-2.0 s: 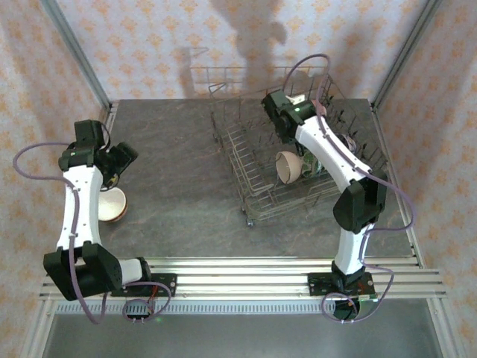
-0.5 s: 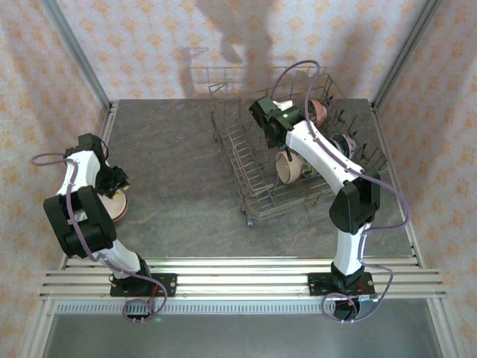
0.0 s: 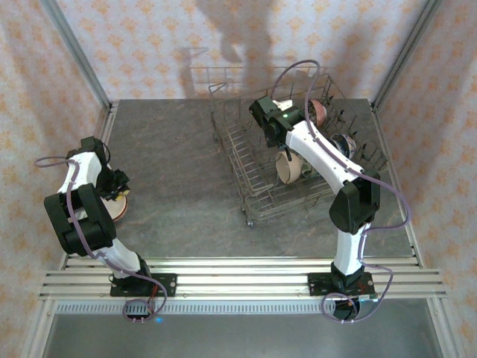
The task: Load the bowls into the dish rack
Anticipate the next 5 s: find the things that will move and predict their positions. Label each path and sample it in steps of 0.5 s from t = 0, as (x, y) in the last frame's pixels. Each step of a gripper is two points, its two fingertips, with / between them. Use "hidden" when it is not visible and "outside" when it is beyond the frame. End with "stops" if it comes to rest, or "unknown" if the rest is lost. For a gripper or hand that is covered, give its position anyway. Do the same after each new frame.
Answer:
orange bowl with white interior: (110, 204) (111, 206) (126, 204) (130, 194) (148, 171) (181, 146) (188, 140) (190, 138) (199, 126) (213, 105) (240, 86)
pink bowl with black floral interior: (111, 207) (112, 207) (127, 205) stops
robot's left gripper: (121, 197)/(124, 194) (124, 195)/(124, 194) (140, 192)/(140, 192) (140, 182)/(140, 182) (157, 153)/(157, 153) (184, 131)/(184, 131) (190, 123)/(190, 123) (191, 122)/(191, 122) (192, 123)/(192, 123) (188, 129)/(192, 112) (164, 110)/(170, 90)
robot's right gripper: (280, 137)/(306, 133) (281, 137)/(306, 132) (281, 138)/(306, 133) (278, 136)/(305, 131) (257, 128)/(283, 124) (213, 148)/(233, 140) (203, 144)/(219, 139) (202, 140)/(213, 138) (207, 137)/(208, 137) (216, 136)/(217, 136) (255, 84)/(255, 84)

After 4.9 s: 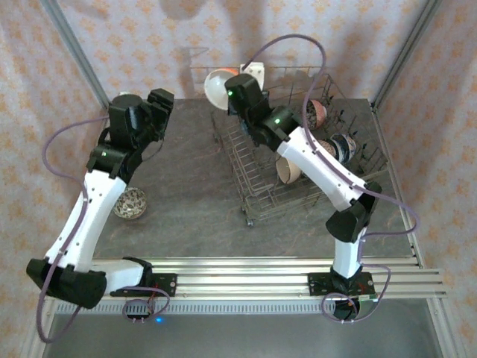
orange bowl with white interior: (224, 89) (282, 85) (303, 98) (307, 104) (303, 108) (297, 112) (293, 118) stops
robot's left gripper: (165, 116)/(170, 96) (167, 111)/(175, 94) (175, 114)/(184, 100) (178, 117)/(188, 105) (178, 119)/(188, 107) (177, 127)/(188, 115) (143, 144)/(157, 131) (130, 176)/(143, 160) (135, 182)/(147, 167) (131, 189)/(144, 174) (127, 200)/(140, 186)
robot's right gripper: (245, 92)/(245, 92) (303, 80)/(303, 80) (313, 98)/(313, 98) (314, 104)/(314, 104) (309, 109)/(309, 109) (301, 110)/(304, 110) (291, 116)/(301, 114) (284, 115)/(301, 113) (278, 105)/(297, 103) (277, 109)/(297, 105) (275, 108)/(295, 103)

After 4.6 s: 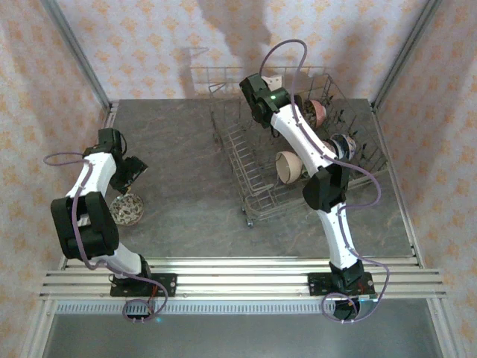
pink bowl with black floral interior: (127, 210) (127, 210) (127, 210) (131, 209) (149, 171) (174, 137) (192, 124) (193, 119) (195, 116) (198, 107) (211, 90)
robot's left gripper: (129, 188)/(142, 173) (128, 203)/(141, 189) (136, 209)/(145, 198) (141, 201)/(142, 199) (153, 165)/(153, 164) (175, 116)/(176, 116) (192, 109)/(193, 109) (193, 102)/(193, 102) (194, 102)/(194, 101) (188, 102)/(188, 80) (196, 84)/(195, 58)
robot's right gripper: (277, 109)/(297, 105) (274, 108)/(294, 104) (274, 112)/(294, 107) (274, 110)/(294, 106) (265, 107)/(286, 104) (217, 131)/(236, 124) (204, 129)/(220, 122) (205, 121)/(216, 117) (208, 117)/(210, 116) (209, 110)/(210, 110) (228, 85)/(229, 84)

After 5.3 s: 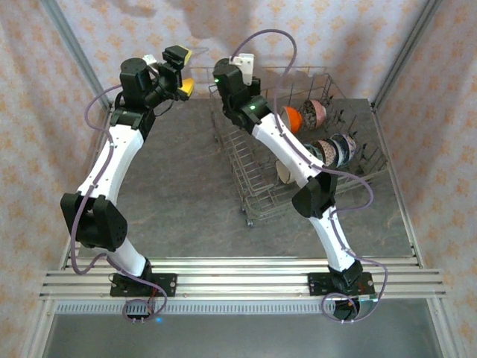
pink bowl with black floral interior: (229, 77) (246, 89) (262, 102) (276, 112) (277, 112) (277, 111) (277, 111) (277, 112) (276, 115) (275, 120) (270, 125)
robot's left gripper: (191, 78)/(189, 52) (174, 100)/(179, 79) (177, 129)/(187, 111) (177, 132)/(188, 115) (177, 133)/(189, 116) (177, 134)/(189, 117) (178, 134)/(190, 117) (178, 134)/(190, 117) (178, 135)/(190, 118) (180, 136)/(192, 119) (183, 137)/(195, 121)
robot's right gripper: (248, 77)/(248, 77) (280, 90)/(280, 90) (283, 105)/(284, 105) (283, 112)/(283, 112) (283, 113)/(283, 112) (283, 109)/(283, 109) (284, 110)/(284, 110) (284, 112)/(284, 112) (282, 115)/(282, 115) (280, 117)/(282, 117) (274, 119)/(278, 118)

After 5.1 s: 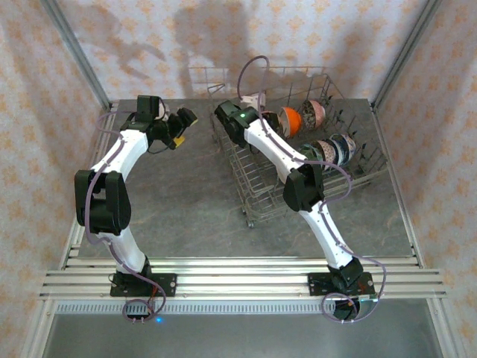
pink bowl with black floral interior: (269, 126) (266, 129) (262, 131) (262, 131) (262, 131) (262, 131) (262, 131) (262, 129) (266, 123) (271, 115) (277, 108)
robot's left gripper: (183, 137)/(195, 121) (184, 138)/(196, 121) (183, 131)/(196, 115) (184, 132)/(197, 116) (184, 132)/(197, 116) (186, 133)/(199, 116) (187, 133)/(200, 117) (190, 132)/(203, 116) (191, 132)/(204, 116) (192, 132)/(205, 116) (195, 133)/(208, 117)
robot's right gripper: (273, 119)/(277, 119) (276, 117)/(278, 116) (264, 120)/(271, 115) (267, 115)/(277, 107) (262, 121)/(270, 113) (267, 123)/(270, 118) (270, 120)/(271, 120) (271, 119)/(271, 119) (274, 116)/(274, 116) (271, 104)/(271, 104) (287, 101)/(287, 101)

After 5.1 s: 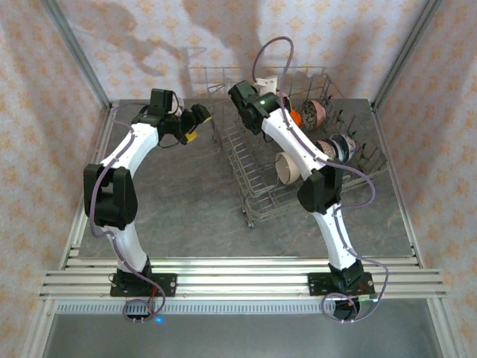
pink bowl with black floral interior: (278, 106) (279, 114) (279, 119) (279, 120) (277, 120) (275, 120) (275, 119) (274, 116) (274, 115) (273, 117) (273, 123)
robot's left gripper: (196, 133)/(209, 117) (197, 133)/(210, 117) (199, 134)/(213, 118) (201, 140)/(215, 124) (200, 139)/(214, 124) (191, 109)/(206, 94) (197, 101)/(210, 90) (201, 102)/(210, 94) (202, 110)/(209, 103) stops
robot's right gripper: (288, 105)/(288, 105) (287, 117)/(287, 117) (288, 123)/(288, 123) (285, 123)/(285, 123) (283, 122)/(283, 122) (282, 123)/(282, 123) (282, 119)/(282, 119) (281, 117)/(281, 117) (282, 117)/(282, 117) (280, 118)/(280, 118) (280, 122)/(280, 122)

